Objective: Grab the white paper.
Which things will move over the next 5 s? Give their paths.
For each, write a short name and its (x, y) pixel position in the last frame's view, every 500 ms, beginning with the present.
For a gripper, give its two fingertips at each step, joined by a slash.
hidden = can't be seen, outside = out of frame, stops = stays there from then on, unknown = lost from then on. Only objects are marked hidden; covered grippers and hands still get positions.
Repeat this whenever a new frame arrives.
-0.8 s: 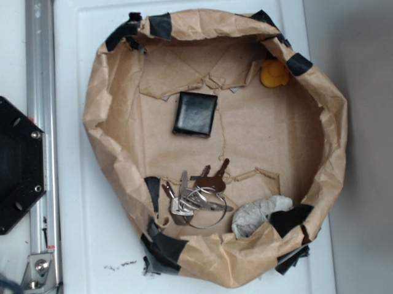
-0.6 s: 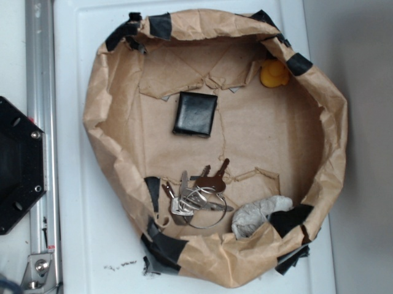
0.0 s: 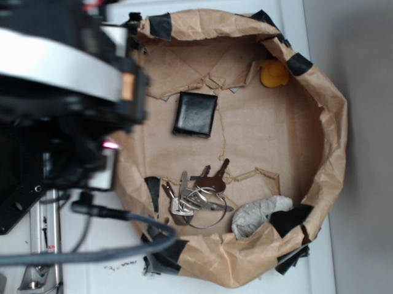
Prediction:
crumpled white paper: (262, 217) (262, 218) (263, 223) (268, 230) (273, 220) (273, 210) (271, 207) (277, 210) (287, 216) (287, 218) (280, 216)
robot's right gripper: (124, 82)/(110, 164) (226, 98)/(207, 159) (244, 168)/(218, 221) (264, 198)/(239, 249) (265, 204)/(249, 241) (244, 166)/(238, 188) (235, 135)/(226, 169) (271, 163)/(259, 219) (294, 185)/(284, 239) (289, 197)/(285, 235) (257, 201)/(253, 223)

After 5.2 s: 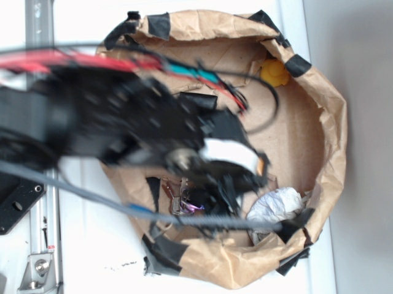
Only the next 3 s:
crumpled white paper: (276, 213) (276, 213) (278, 214) (285, 216) (291, 217) (271, 202) (243, 175)
robot's right gripper: (245, 191)/(242, 208) (242, 163)/(236, 189) (277, 183)/(262, 234) (291, 209)/(271, 263) (287, 217)/(274, 256) (267, 215)/(260, 237) (230, 165)/(226, 182)

